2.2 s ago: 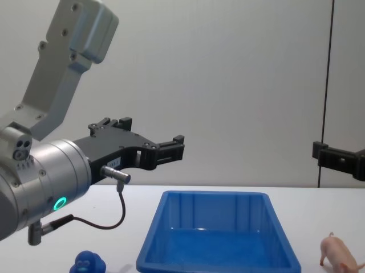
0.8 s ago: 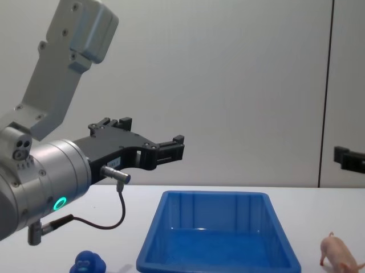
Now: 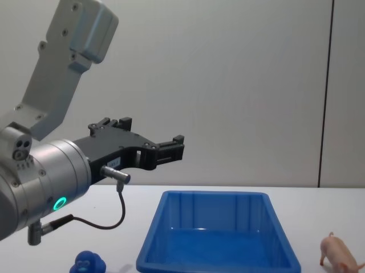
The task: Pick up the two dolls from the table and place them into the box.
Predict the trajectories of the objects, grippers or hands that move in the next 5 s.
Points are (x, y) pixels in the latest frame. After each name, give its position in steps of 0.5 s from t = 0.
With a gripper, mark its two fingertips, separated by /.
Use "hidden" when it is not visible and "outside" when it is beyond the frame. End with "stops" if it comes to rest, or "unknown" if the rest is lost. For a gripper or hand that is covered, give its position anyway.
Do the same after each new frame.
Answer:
brown toy lion: hidden hidden hidden hidden (364, 254) (364, 229) (356, 175) (307, 160) (253, 175) (217, 228) (197, 242)
robot's right gripper: outside outside outside outside outside outside (362, 188)/outside (299, 146)/(316, 139) (248, 170)/(264, 162) (227, 190)/(259, 174) (254, 180)/(291, 164)

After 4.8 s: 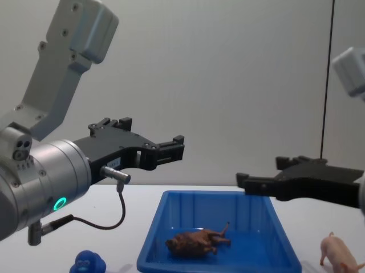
brown toy lion: (197, 242) (197, 242) (197, 242) (197, 242) (197, 242) (197, 242) (197, 242) (197, 242) (197, 242) (200, 242) (205, 243)
pink toy pig: (339, 257) (339, 257) (339, 257) (339, 257) (339, 255) (340, 248) (340, 240) (328, 177) (282, 153) (249, 199) (245, 256)
robot's right gripper: (237, 184)/(274, 167) (278, 184)/(315, 167) (314, 216)/(351, 198) (331, 255)/outside outside outside/(359, 267) (342, 261)/(356, 255) (328, 194)/(343, 189) (282, 165)/(296, 160) (240, 189)/(254, 183) (223, 200)/(253, 187)

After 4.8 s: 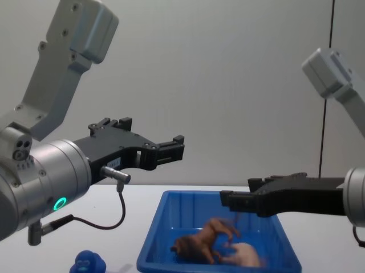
blue toy gorilla: (88, 266) (88, 266) (88, 266) (88, 266) (88, 266) (88, 266) (88, 266) (88, 266) (89, 266) (93, 266) (96, 245)
robot's left gripper: (127, 122)/(176, 139) (127, 123)/(176, 139) (127, 122)/(176, 139) (122, 125)/(170, 142) (86, 148)/(136, 167) (62, 193)/(110, 215) (55, 230)/(99, 252) (54, 240)/(96, 259) (72, 245)/(109, 263) (96, 254)/(116, 265) (103, 245)/(117, 254)
robot's right gripper: (226, 201)/(248, 190) (235, 189)/(273, 175) (272, 182)/(308, 169) (286, 182)/(322, 170) (290, 182)/(326, 169) stops

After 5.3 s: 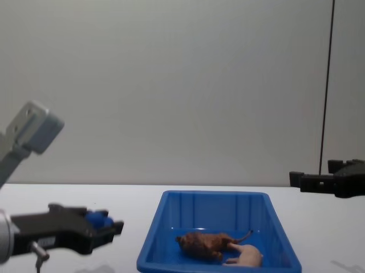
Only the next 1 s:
blue toy gorilla: (98, 224) (129, 181) (184, 242)
robot's left gripper: (104, 218)/(116, 227) (135, 176)/(144, 184) (174, 160)/(189, 174)

